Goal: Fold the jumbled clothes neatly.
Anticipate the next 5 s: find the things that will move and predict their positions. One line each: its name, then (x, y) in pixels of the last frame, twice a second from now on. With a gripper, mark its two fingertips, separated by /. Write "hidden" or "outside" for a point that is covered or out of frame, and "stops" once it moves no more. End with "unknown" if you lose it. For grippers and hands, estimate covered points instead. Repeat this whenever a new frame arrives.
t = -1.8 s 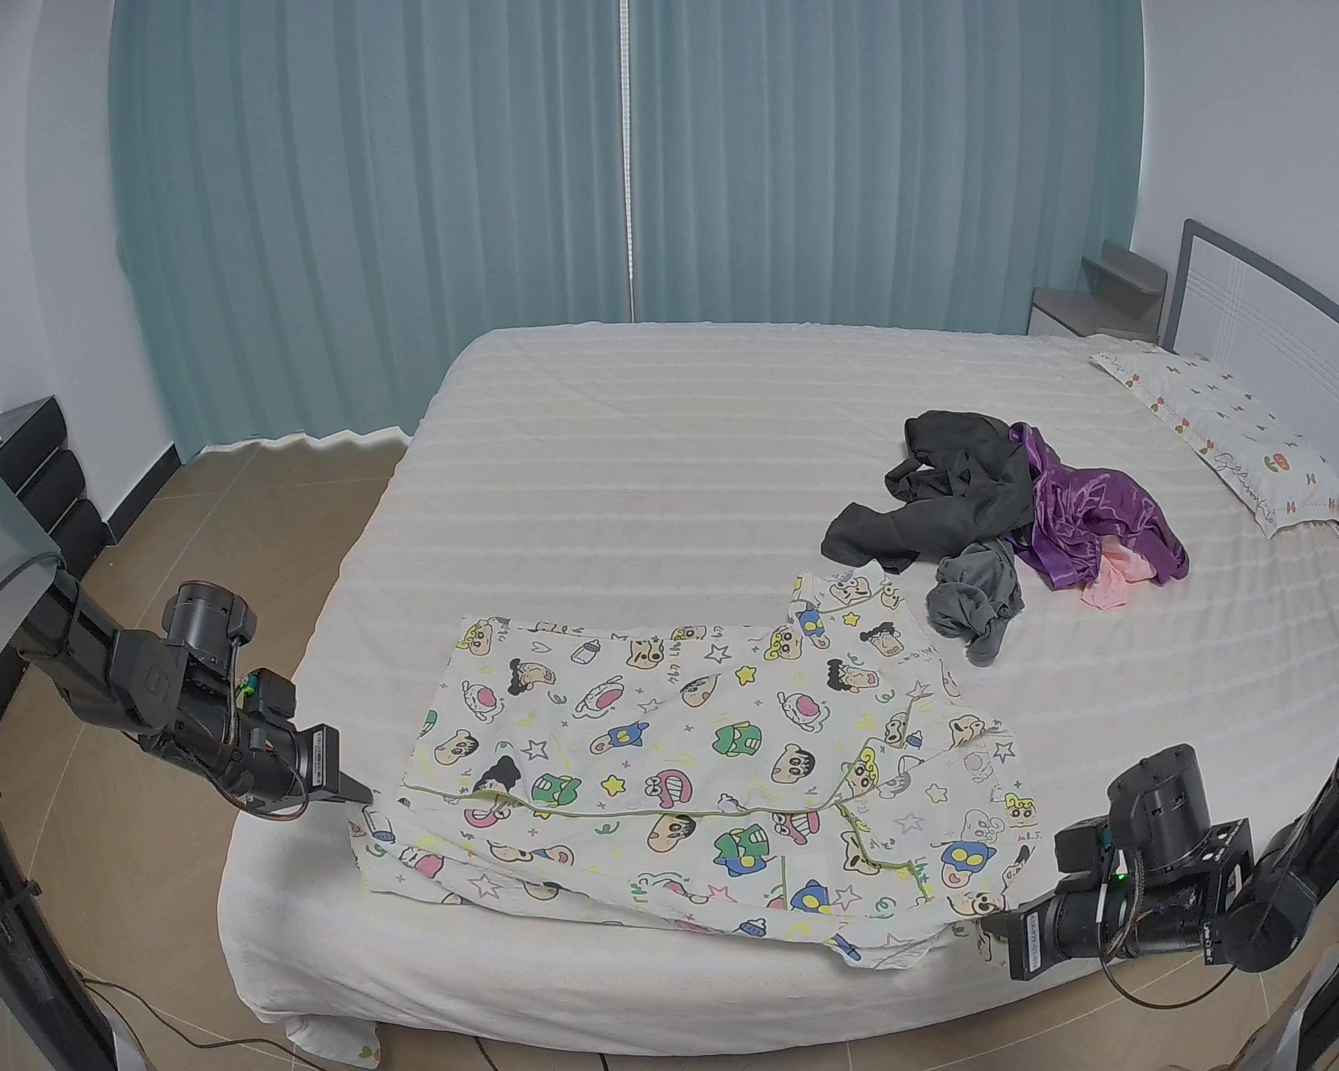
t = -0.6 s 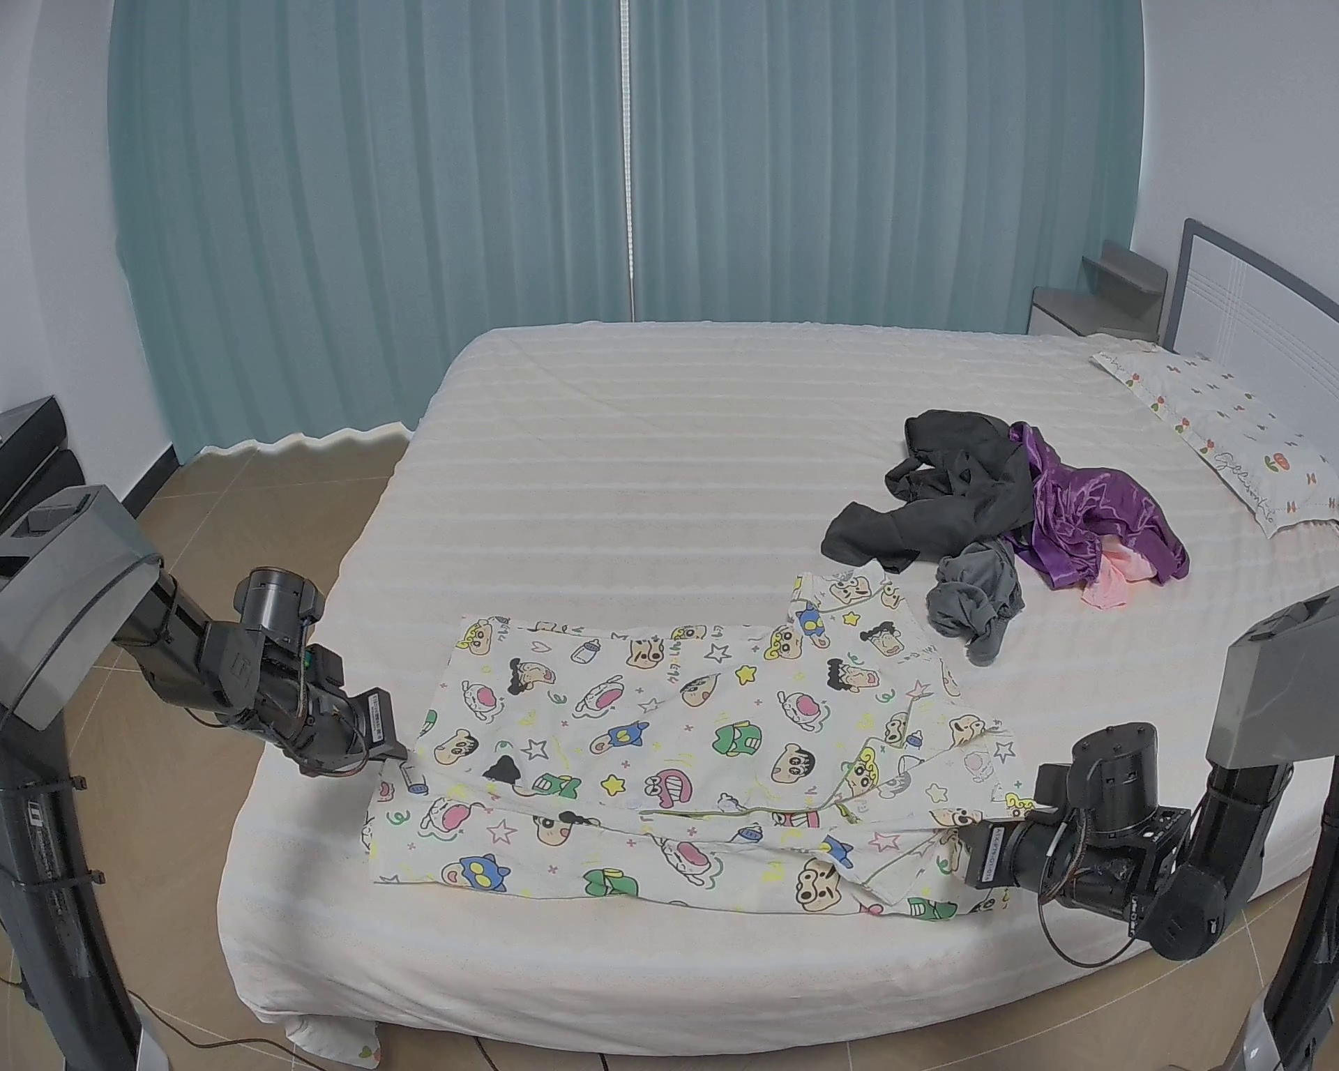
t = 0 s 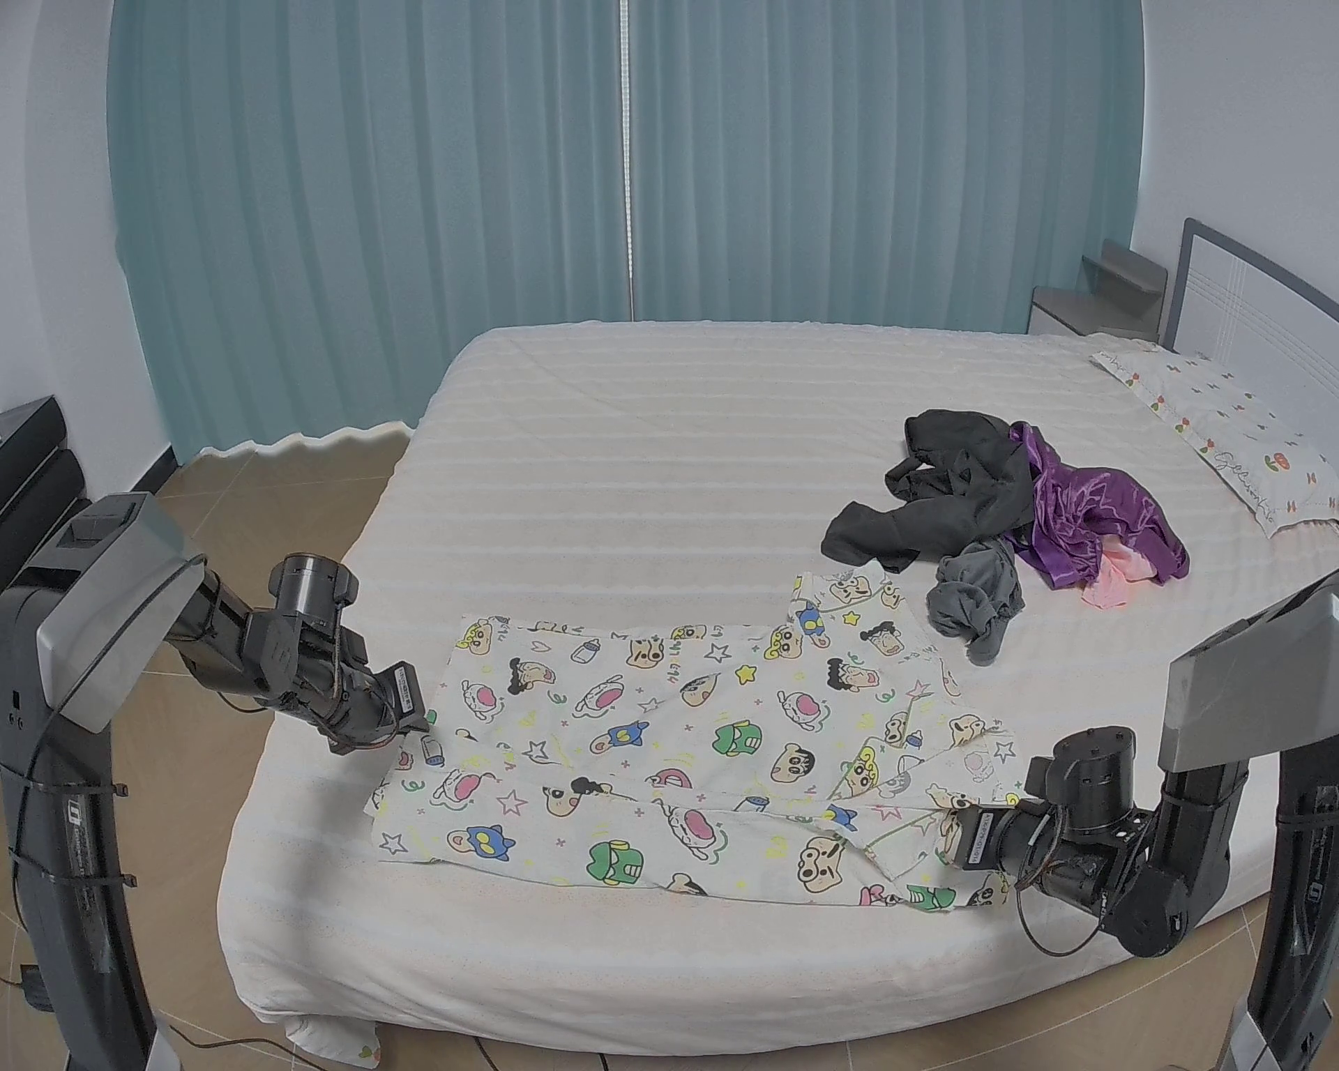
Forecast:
robot's left gripper: (422, 728)/(424, 727) (430, 722)/(433, 721) (400, 747)/(464, 705) (355, 761)/(399, 691) (328, 748)/(356, 667) stops
robot's right gripper: (963, 809)/(967, 809) (959, 796)/(963, 797) (932, 767)/(1007, 789) (941, 737)/(996, 793) (901, 778)/(952, 839) (885, 790)/(940, 847) (911, 815)/(915, 819) (919, 803)/(921, 806) (901, 797)/(905, 799) (903, 786)/(907, 787) (903, 770)/(908, 772)

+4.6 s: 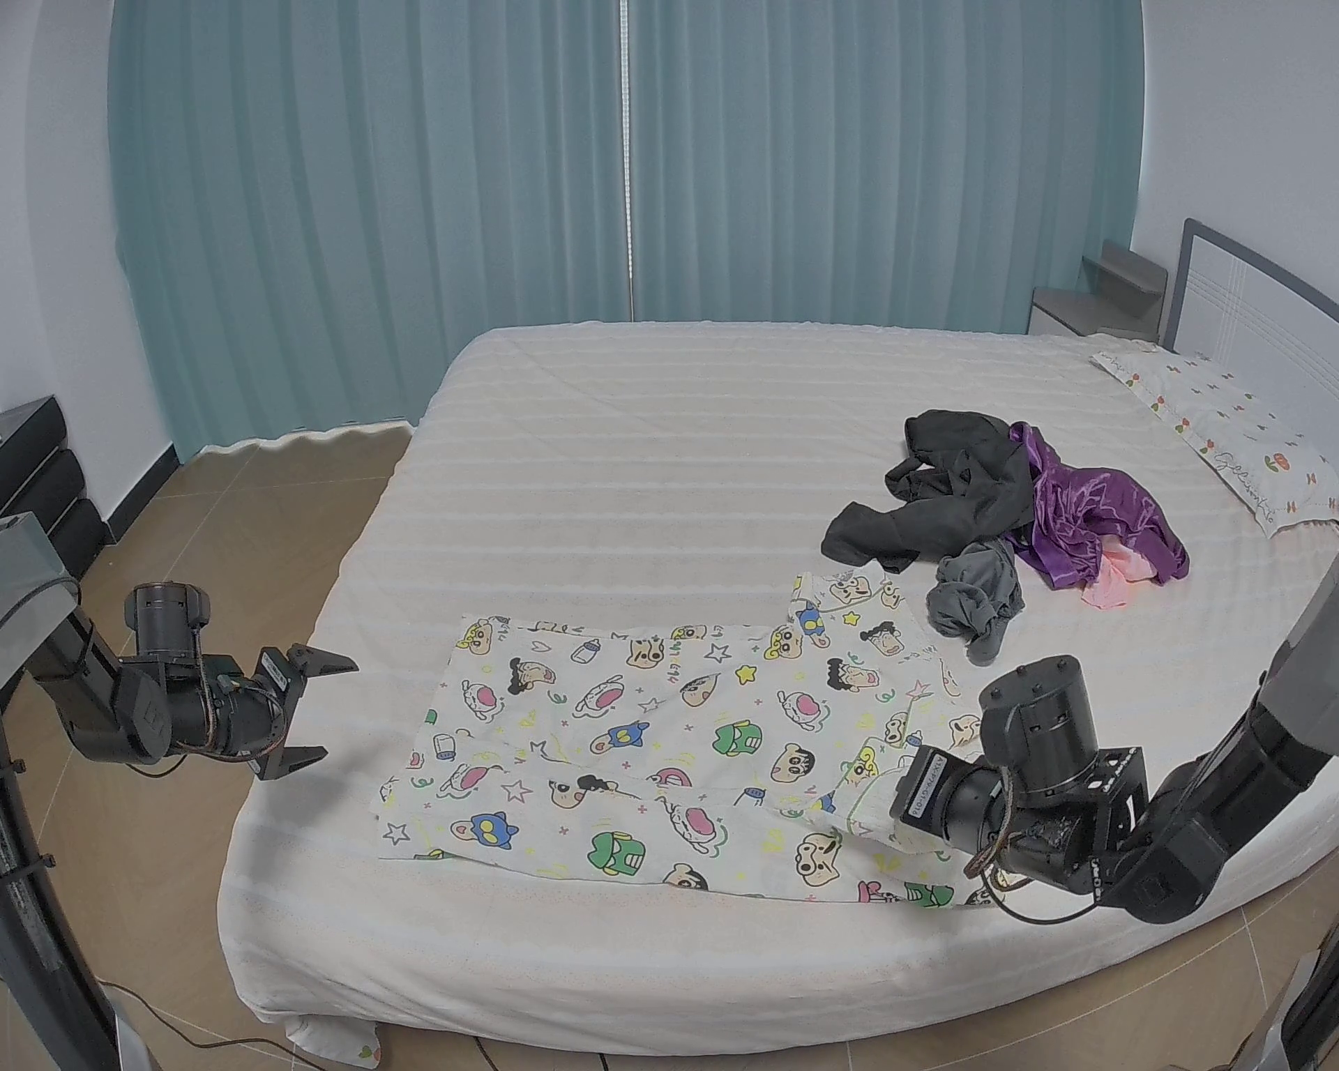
robot's right gripper: (905, 782)/(909, 784) (904, 774)/(909, 776) (908, 775)/(913, 776) (895, 785)/(900, 786) (859, 791)/(961, 819) (892, 821)/(989, 852) (930, 826)/(1009, 843) (932, 843)/(1009, 860) (921, 821)/(995, 843) (926, 824)/(982, 843) (949, 851)/(952, 851)

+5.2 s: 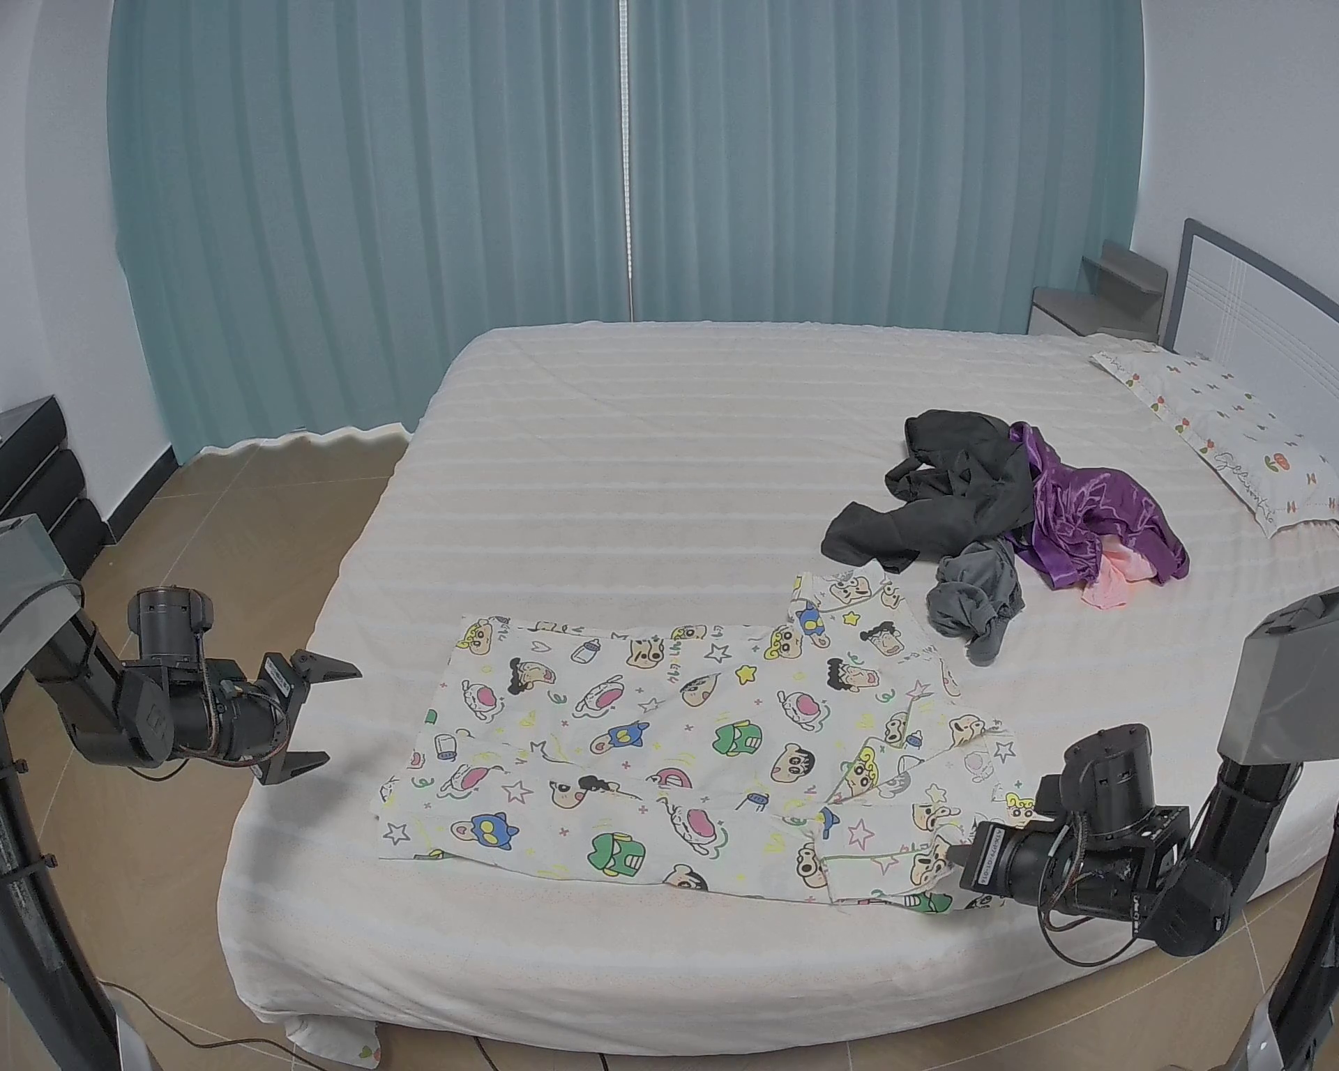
robot's left gripper: (326, 755)/(357, 676) (326, 755)/(358, 677) (332, 822)/(394, 785) (360, 813)/(432, 793) (372, 822)/(446, 804) (372, 825)/(445, 806) (371, 829)/(445, 811) (386, 820)/(454, 807) (412, 830)/(416, 829) (394, 853)/(397, 853) (387, 886)/(391, 886)
robot's right gripper: (952, 850)/(956, 851) (931, 875)/(982, 885) (928, 872)/(1006, 887) (957, 876)/(1033, 894) (951, 850)/(1022, 874) (941, 864)/(1010, 888) (981, 862)/(986, 864) (983, 862)/(987, 864) (986, 863)/(991, 864) (991, 859)/(996, 861) (998, 858)/(1003, 860)

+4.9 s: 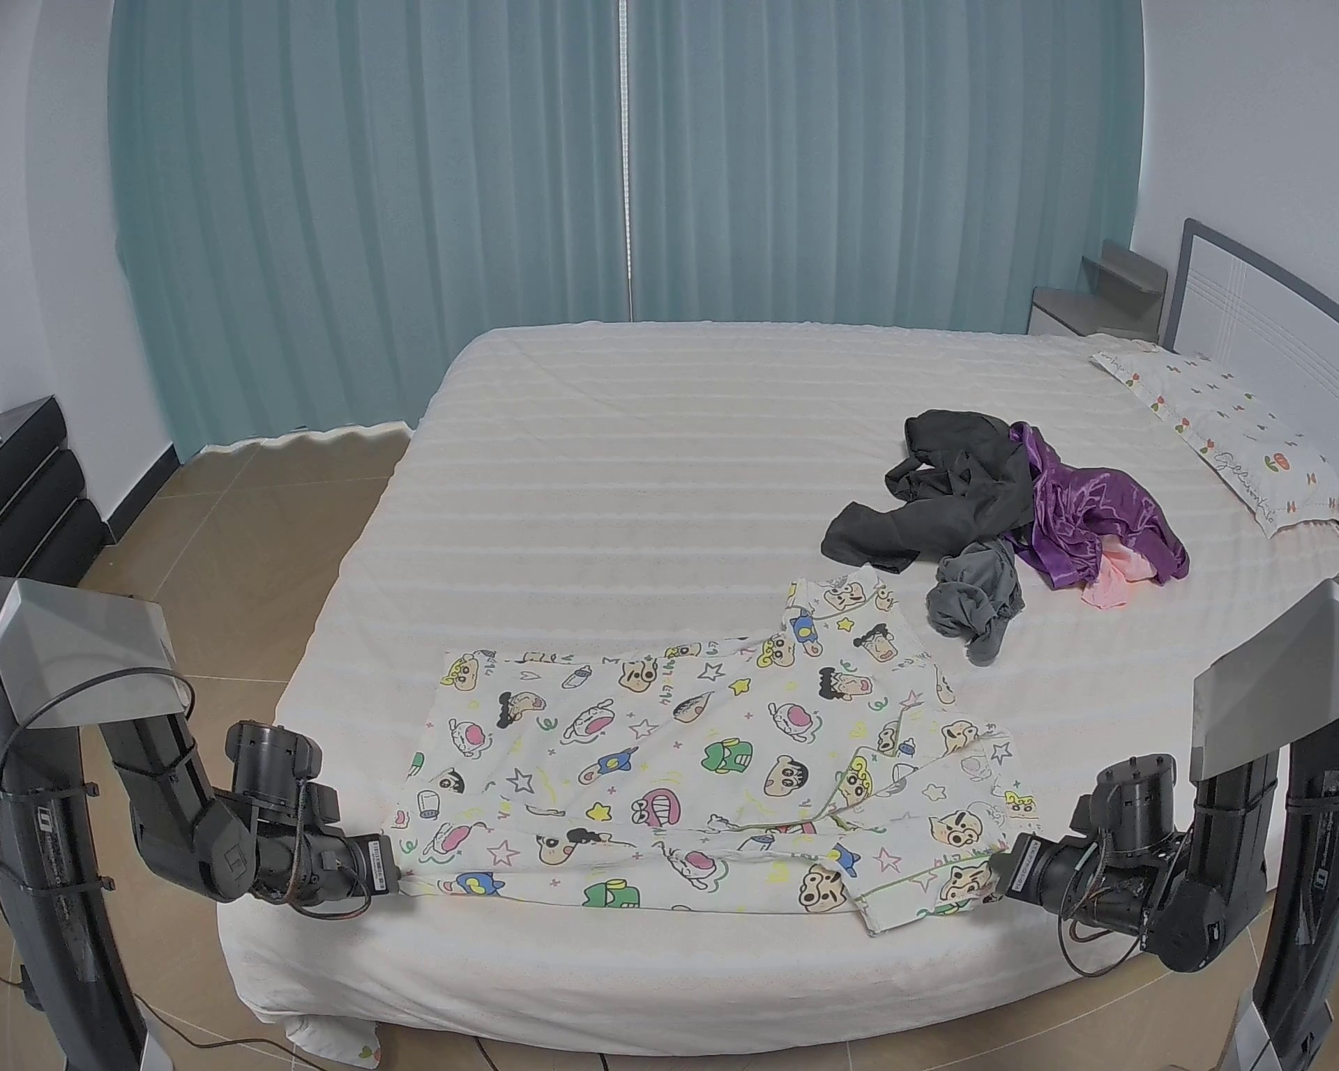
white cartoon-print pajama shirt: (718, 778) (715, 784) (713, 787) (712, 788) (711, 805) (713, 865) (715, 901) (716, 920) stops
robot's left gripper: (388, 876)/(392, 876) (380, 883)/(384, 883) (376, 885)/(388, 884) (343, 883)/(421, 860) (327, 833)/(385, 787) (325, 824)/(383, 779) (336, 822)/(393, 775) (349, 775)/(407, 731) (392, 770)/(458, 749) (399, 791)/(465, 774) (432, 786)/(435, 785)
robot's right gripper: (998, 858)/(1002, 860) (1001, 855)/(1006, 857) (997, 857)/(1008, 860) (982, 844)/(1054, 862) (1038, 764)/(1106, 789) (1025, 765)/(1094, 788) (1006, 784)/(1077, 803) (994, 793)/(1066, 812) (978, 794)/(1049, 815) (969, 806)/(1041, 825) (962, 796)/(1033, 815)

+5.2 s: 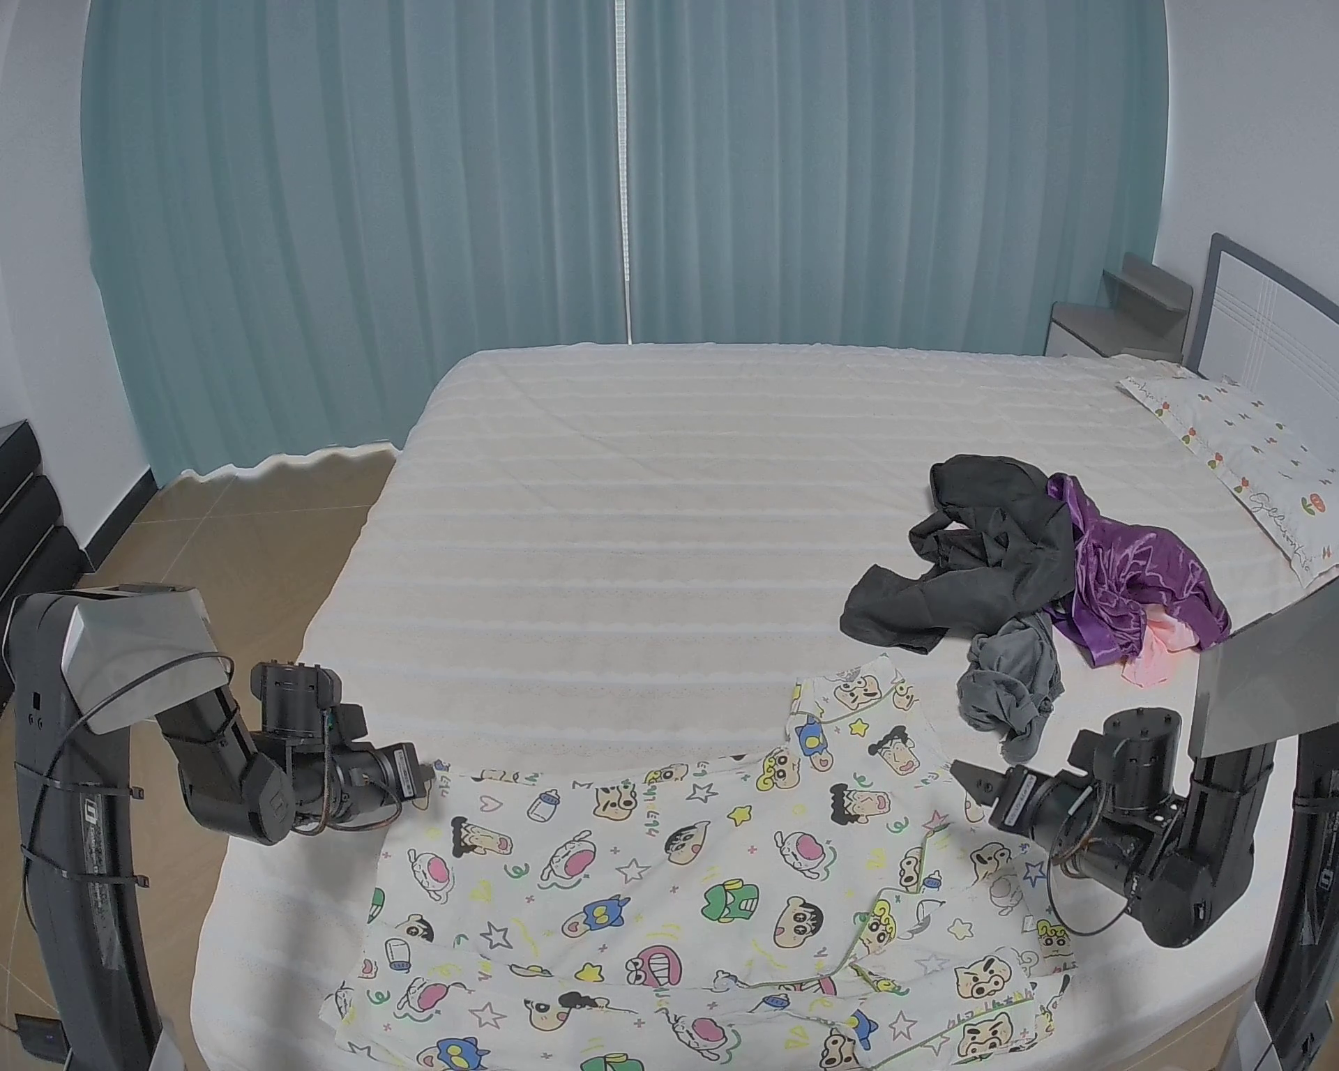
white cartoon-print pajama shirt: (713, 916) (709, 906) (709, 906) (709, 905) (709, 902) (709, 899) (708, 898) (705, 895) (703, 906) (704, 926) (705, 950)
robot's left gripper: (426, 764)/(429, 763) (423, 733)/(426, 732) (425, 739)/(428, 737) (426, 740)/(429, 739) (418, 742)/(421, 741) (420, 717)/(424, 716) (427, 719)/(430, 717) (395, 700)/(398, 698) (376, 727)/(379, 725) (360, 761)/(363, 760) (358, 815)/(361, 815)
robot's right gripper: (956, 754)/(1025, 778) (908, 701)/(977, 729) (868, 703)/(936, 729) (872, 715)/(891, 721) (888, 706)/(891, 707) (907, 699)/(910, 700) (916, 704)/(919, 705) (933, 699)/(936, 700) (943, 731)/(946, 731) (964, 775)/(967, 776) (964, 847)/(967, 847)

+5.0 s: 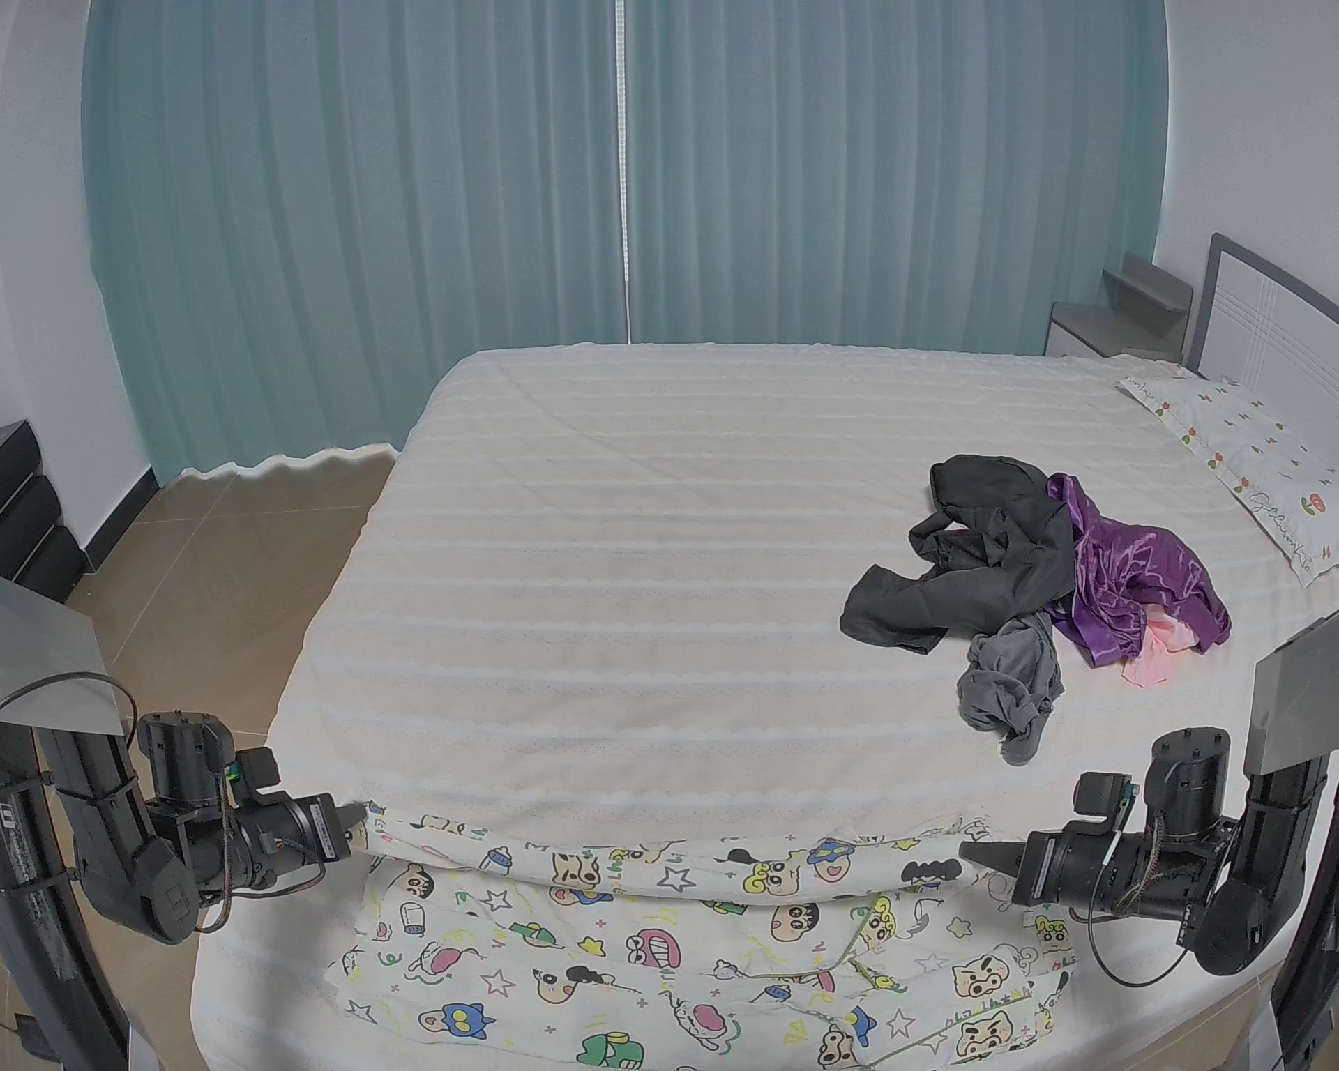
robot's left gripper: (358, 815)/(361, 815) (358, 848)/(361, 848) (370, 894)/(373, 894) (342, 892)/(409, 893) (290, 872)/(333, 843) (280, 865)/(317, 831) (280, 863)/(316, 829) (281, 864)/(318, 830) (281, 866)/(319, 833) (282, 867)/(320, 834) (293, 881)/(338, 862)
robot's right gripper: (964, 847)/(967, 847) (966, 904)/(970, 903) (973, 940)/(977, 939) (944, 951)/(1009, 931) (926, 902)/(994, 895) (907, 933)/(979, 932) (902, 909)/(971, 916) (943, 919)/(946, 920) (960, 895)/(963, 895) (979, 910)/(983, 910) (999, 921)/(1002, 920)

